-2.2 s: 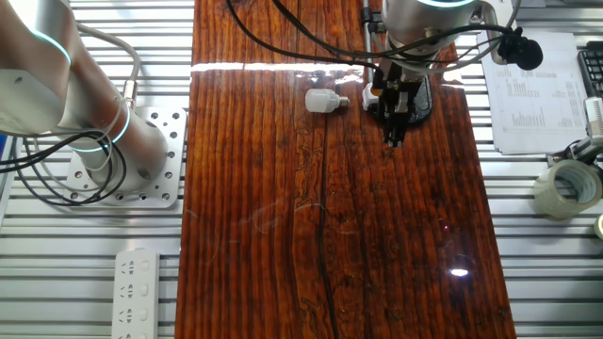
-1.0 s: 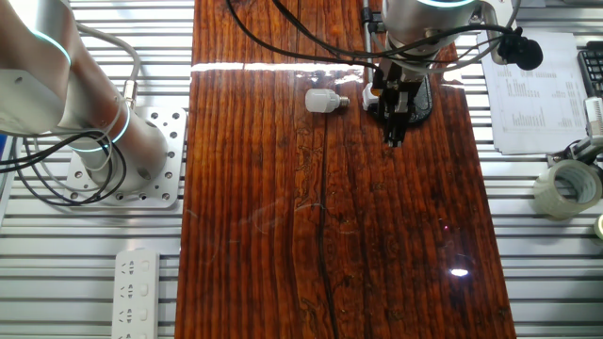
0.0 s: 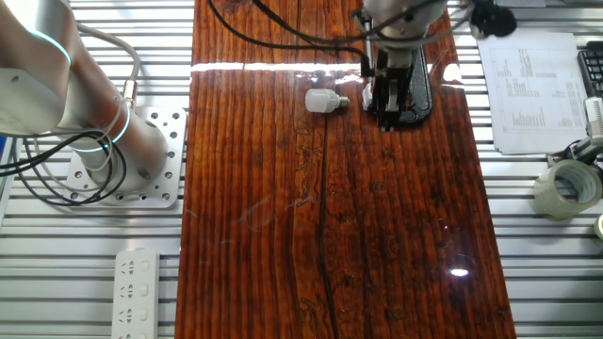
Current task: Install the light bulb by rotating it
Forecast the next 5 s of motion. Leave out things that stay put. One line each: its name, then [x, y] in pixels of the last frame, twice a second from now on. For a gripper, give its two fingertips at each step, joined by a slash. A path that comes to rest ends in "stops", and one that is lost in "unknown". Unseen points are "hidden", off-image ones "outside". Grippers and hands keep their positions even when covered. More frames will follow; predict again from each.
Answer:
gripper: [383, 101]/[384, 127] [383, 102]/[383, 106] [383, 104]/[383, 104] [382, 102]/[382, 102] [377, 94]/[378, 103] [367, 87]/[368, 102] [366, 75]/[369, 108] [365, 73]/[367, 111] [364, 74]/[367, 111] [365, 73]/[365, 110] [362, 77]/[364, 108]

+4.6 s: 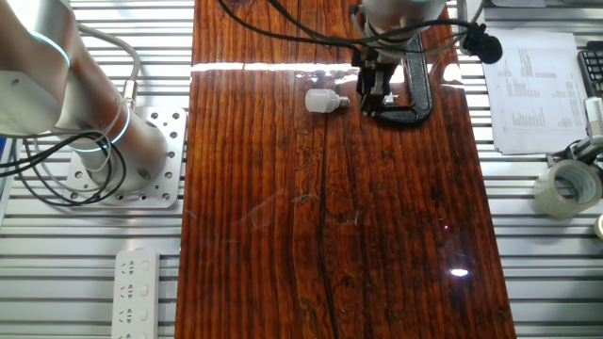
gripper: [364, 76]/[364, 108] [362, 76]/[365, 108] [358, 72]/[365, 111] [355, 74]/[362, 113] [356, 77]/[361, 112] [355, 76]/[361, 113] [354, 75]/[363, 114] [354, 75]/[363, 114] [355, 75]/[363, 114] [353, 76]/[360, 115] [326, 71]/[331, 109]

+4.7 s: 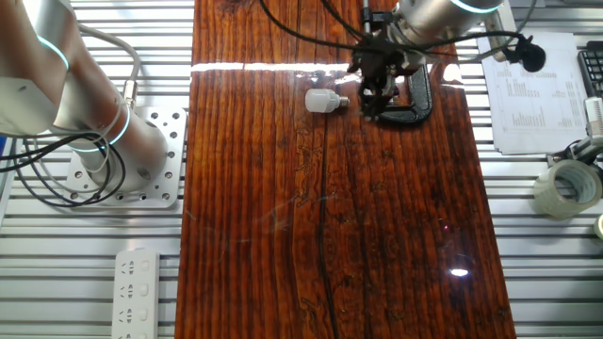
gripper: [347, 71]/[353, 110] [318, 71]/[324, 108] [315, 73]/[321, 110] [315, 72]/[320, 108] [299, 71]/[302, 106] [308, 77]/[310, 103] [306, 74]/[310, 108] [317, 72]/[321, 106] [334, 64]/[337, 94] [332, 71]/[336, 96] [333, 71]/[335, 96]

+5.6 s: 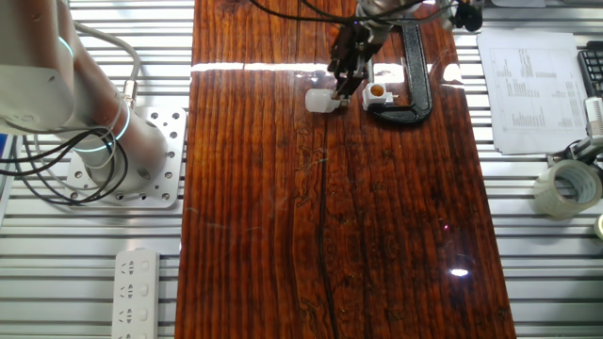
gripper: [331, 73]/[335, 96] [329, 76]/[333, 100] [329, 76]/[332, 101] [327, 85]/[330, 110] [323, 86]/[327, 110] [321, 85]/[325, 110] [321, 87]/[324, 111] [322, 88]/[324, 112] stops

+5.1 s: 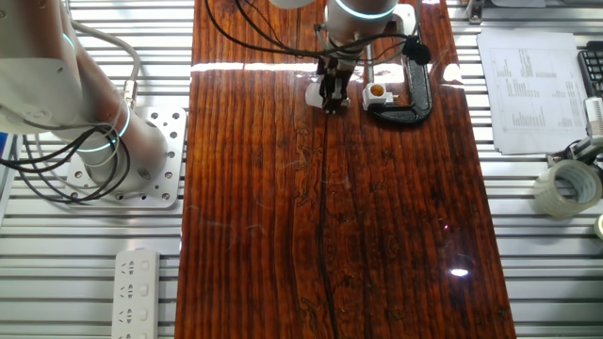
white light bulb: [324, 97] [332, 89] [340, 80] [344, 84] [347, 87] [352, 86] [361, 82] [369, 85] stops
gripper: [325, 90]/[326, 108] [330, 78]/[333, 97] [342, 74]/[345, 93] [345, 78]/[350, 98] [346, 81]/[352, 100] [346, 80]/[354, 100] [357, 73]/[366, 93] [364, 77]/[372, 97] stops

